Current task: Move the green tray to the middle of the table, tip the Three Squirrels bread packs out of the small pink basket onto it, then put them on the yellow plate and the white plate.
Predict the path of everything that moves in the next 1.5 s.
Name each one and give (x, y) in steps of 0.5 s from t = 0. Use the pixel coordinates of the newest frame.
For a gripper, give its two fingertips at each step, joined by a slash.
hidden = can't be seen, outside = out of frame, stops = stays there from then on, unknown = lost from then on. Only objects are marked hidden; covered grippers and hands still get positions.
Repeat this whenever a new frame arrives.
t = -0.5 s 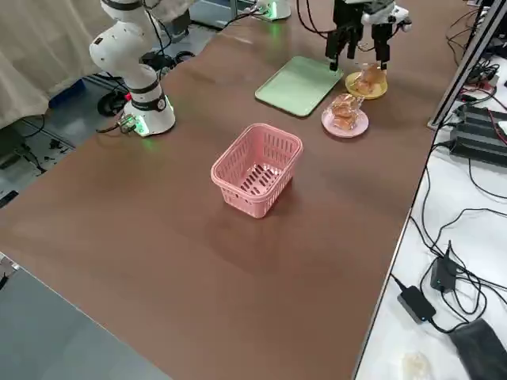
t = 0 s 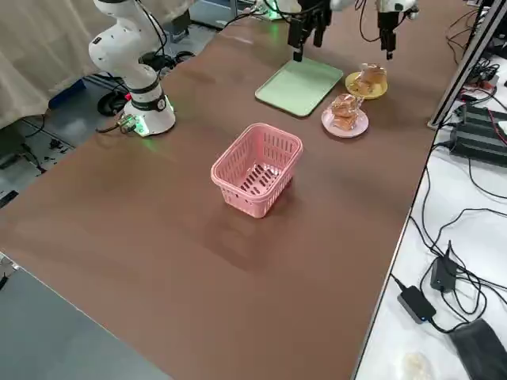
robot's left gripper: (389, 58)/(383, 50) (410, 21)/(406, 13) outside outside
robot's right gripper: (298, 60)/(316, 47) (274, 63)/(292, 48) (274, 71)/(292, 55) (278, 67)/(295, 51)

